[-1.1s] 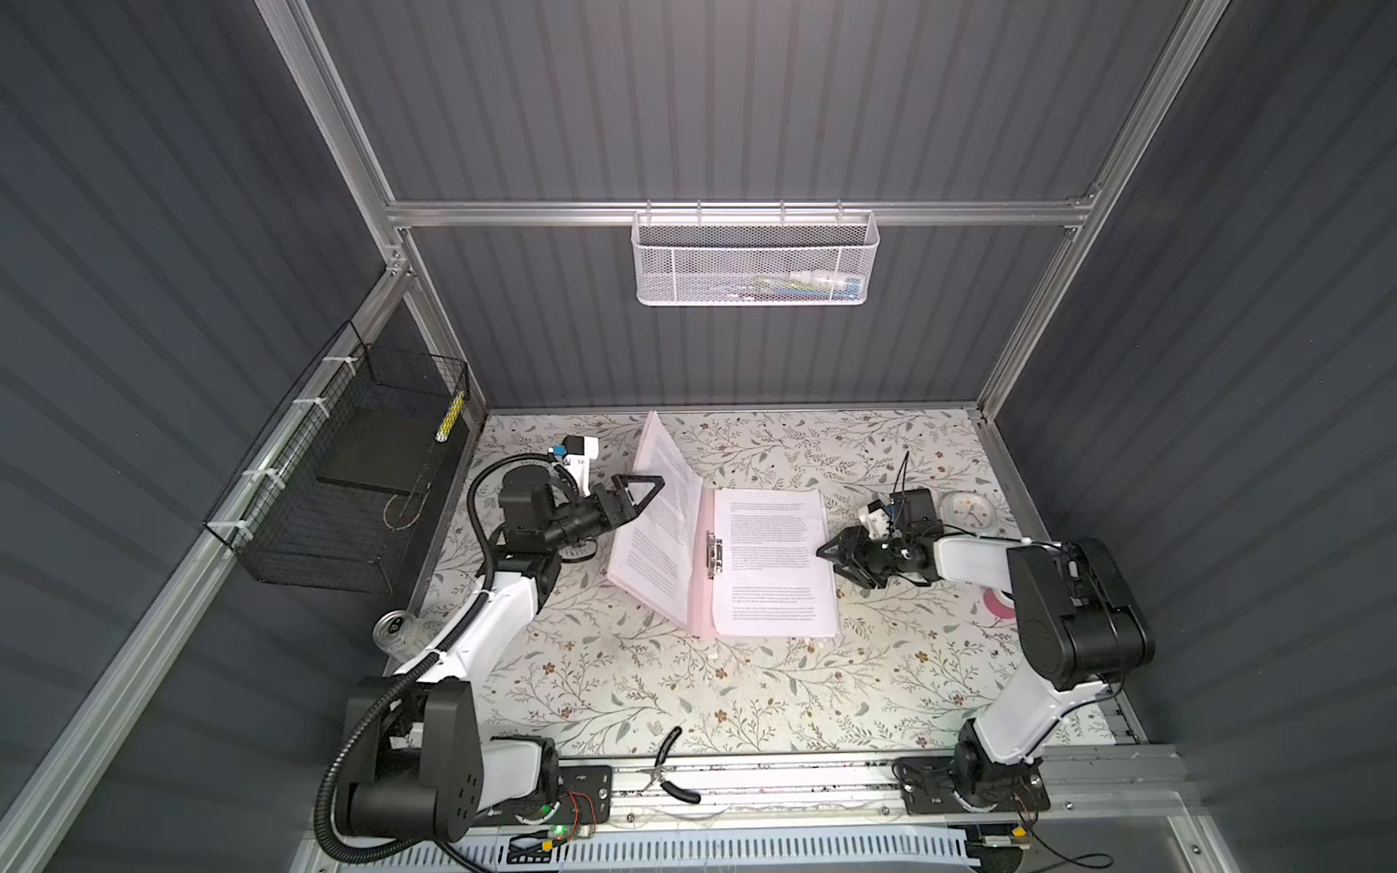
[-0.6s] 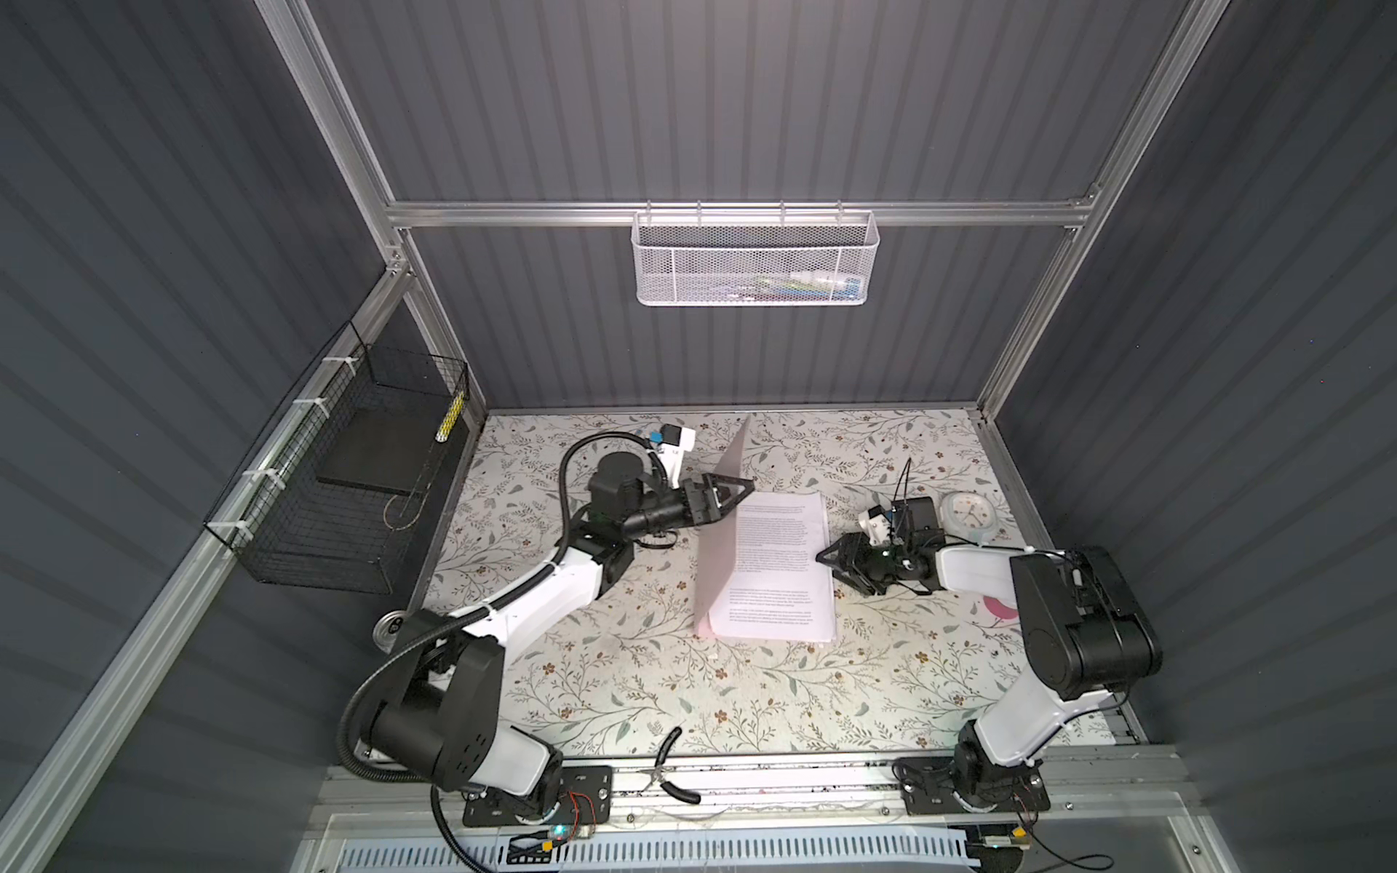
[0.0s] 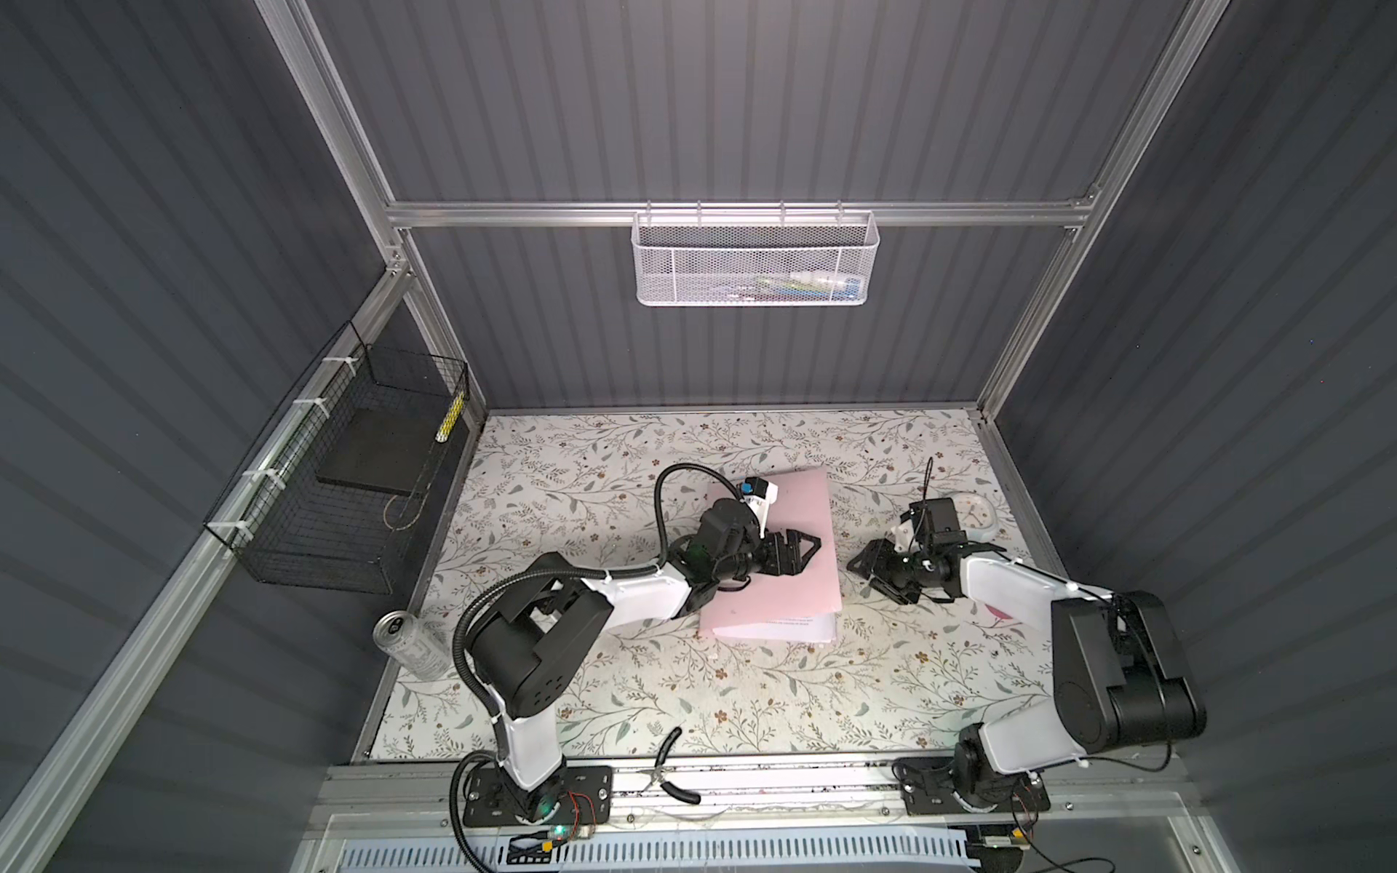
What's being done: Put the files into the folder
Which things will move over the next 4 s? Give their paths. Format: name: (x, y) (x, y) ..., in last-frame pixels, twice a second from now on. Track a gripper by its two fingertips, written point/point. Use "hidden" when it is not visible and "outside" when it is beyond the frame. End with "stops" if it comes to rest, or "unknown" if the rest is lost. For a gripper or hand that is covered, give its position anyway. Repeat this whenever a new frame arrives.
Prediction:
robot's left gripper: (784, 539)/(818, 541) (762, 549)/(800, 554) (746, 533)/(788, 540) (717, 494)/(764, 503) (634, 512)/(689, 516) (521, 550)/(575, 541) (529, 541)/(579, 532) stops
robot's right gripper: (848, 567)/(870, 583) (864, 554)/(890, 569) (834, 548)/(853, 559) (812, 529)/(827, 537) (856, 500)/(893, 510) (886, 509)/(936, 516) (908, 515)/(964, 524) (916, 533)/(971, 542) (923, 512)/(978, 523)

